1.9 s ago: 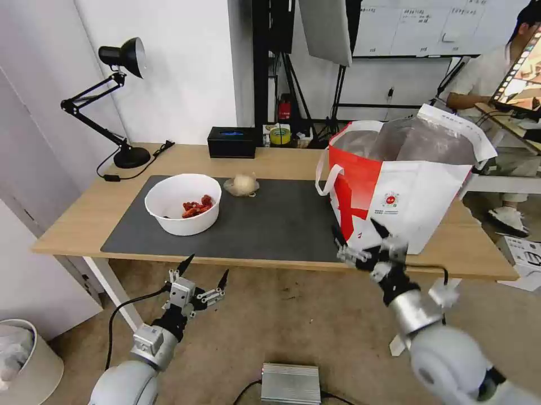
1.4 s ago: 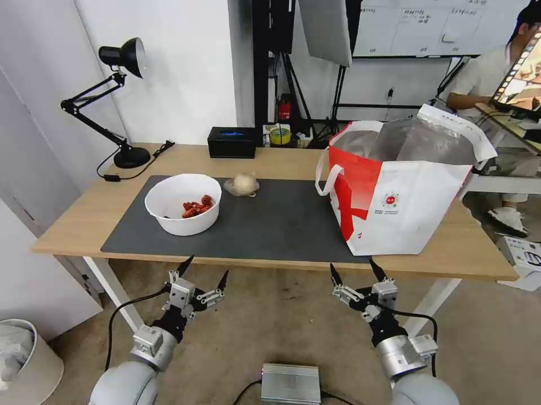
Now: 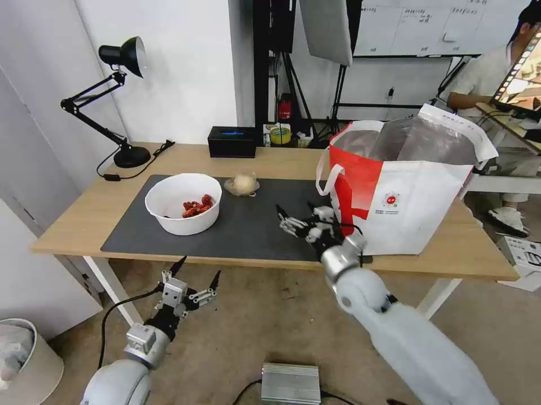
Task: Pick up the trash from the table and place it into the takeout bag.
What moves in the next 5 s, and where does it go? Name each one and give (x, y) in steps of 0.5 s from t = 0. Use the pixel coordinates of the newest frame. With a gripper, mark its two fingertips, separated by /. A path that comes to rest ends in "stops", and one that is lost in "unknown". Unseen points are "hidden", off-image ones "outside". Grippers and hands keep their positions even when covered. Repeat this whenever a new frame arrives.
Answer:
beige food scrap in plastic bag: (242, 185) (242, 185) (242, 185) (242, 185) (242, 185) (242, 185) (241, 185) (246, 182) (258, 186) (294, 197) (366, 126)
robot's right gripper: (307, 203)/(278, 207) (285, 178)/(257, 181) (272, 169)/(245, 172) (259, 168)/(233, 173) (257, 171)/(231, 178) (258, 177)/(234, 184) (251, 184)/(240, 187) (250, 181)/(249, 181) (259, 190)/(258, 190) (299, 205)/(299, 205) (373, 128)/(372, 128)

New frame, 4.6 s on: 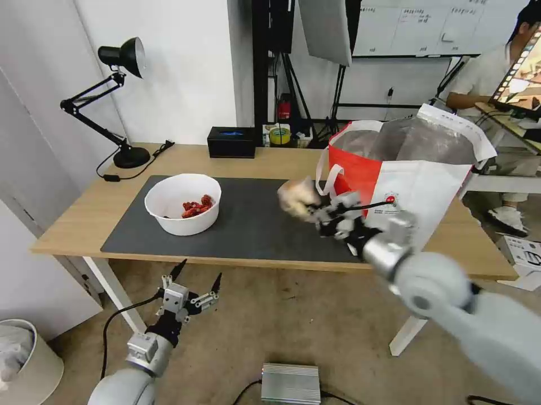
beige food scrap in plastic bag: (298, 198) (374, 125) (422, 124) (417, 138) hidden hidden hidden hidden hidden hidden hidden
robot's left gripper: (185, 261)/(221, 275) (192, 261)/(229, 275) (194, 262)/(231, 276) (195, 262)/(231, 276) (194, 262)/(231, 276) (194, 260)/(232, 274) (189, 260)/(227, 274) (186, 261)/(225, 275) (186, 261)/(224, 275) (175, 250)/(213, 262) (132, 202)/(173, 210)
robot's right gripper: (304, 201)/(304, 201) (383, 122)/(382, 122) (426, 131)/(425, 131) (428, 142)/(414, 141) (441, 142)/(406, 140) (407, 129)/(369, 134) (381, 203)/(343, 212) (370, 254)/(333, 263) (368, 266)/(330, 273) stops

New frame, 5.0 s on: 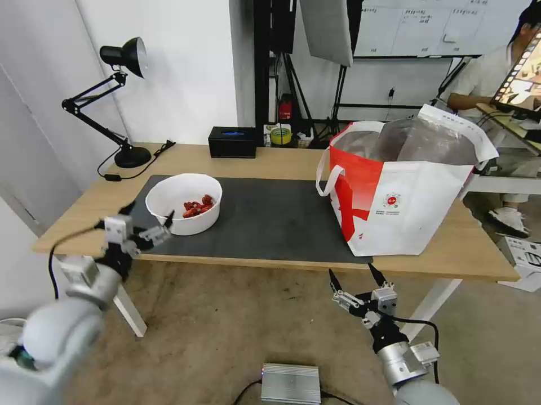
white bowl with red scraps: (183, 203) (183, 203) (183, 203) (183, 203) (184, 204) (186, 205) (188, 208) (192, 204) (222, 174) (271, 126) (329, 101)
robot's left gripper: (132, 202)/(173, 210) (127, 199)/(163, 204) (125, 207)/(157, 203) (140, 201)/(170, 197) (143, 205)/(173, 202) (149, 204)/(169, 203) (157, 204)/(161, 204) (164, 198)/(164, 198) (186, 154)/(186, 154) (239, 100)/(239, 100) (296, 78)/(296, 78)

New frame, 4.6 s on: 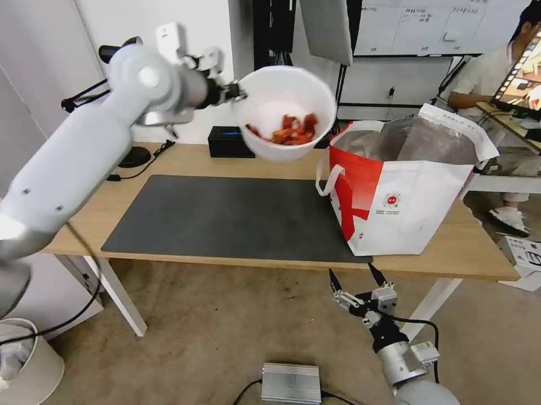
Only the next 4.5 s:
white bowl with red scraps: (284, 113) (345, 96) (378, 107) (377, 133) (372, 162) hidden hidden hidden hidden hidden
robot's left gripper: (252, 91)/(252, 91) (309, 77)/(309, 77) (339, 90)/(339, 90) (348, 108)/(348, 108) (364, 129)/(370, 130) (352, 120)/(381, 124) (239, 118)/(276, 125) (173, 180)/(208, 184) (163, 225)/(198, 229) (146, 242)/(182, 245)

